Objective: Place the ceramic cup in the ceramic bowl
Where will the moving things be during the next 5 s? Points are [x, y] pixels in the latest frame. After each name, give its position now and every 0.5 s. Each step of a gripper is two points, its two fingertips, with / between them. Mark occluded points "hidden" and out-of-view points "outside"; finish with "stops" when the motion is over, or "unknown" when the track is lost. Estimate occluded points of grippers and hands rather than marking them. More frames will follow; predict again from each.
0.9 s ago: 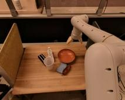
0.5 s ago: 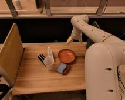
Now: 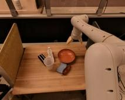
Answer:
robot's right gripper: [68, 44]/[80, 43] [68, 44]/[80, 43] [68, 44]/[80, 43] [65, 45]/[77, 44] [64, 48]/[76, 44] [62, 52]/[74, 47] [58, 54]/[69, 48] [51, 59]/[60, 51] [47, 60]/[56, 53] [44, 62]/[53, 54] [44, 62]/[53, 54]

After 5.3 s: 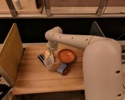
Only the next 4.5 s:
translucent white cup: [49, 63] [49, 63] [49, 63] [49, 62] [48, 57] [52, 49] [59, 46] [65, 50] [65, 53] [65, 53]
robot's right gripper: [46, 59]/[54, 51] [47, 59]/[55, 51] [49, 62]/[56, 55] [50, 61]/[53, 59] [49, 55]/[50, 54] [55, 46]/[55, 46] [61, 44]/[62, 43] [67, 47]/[68, 47] [67, 51]/[68, 51] [64, 52]/[71, 50]

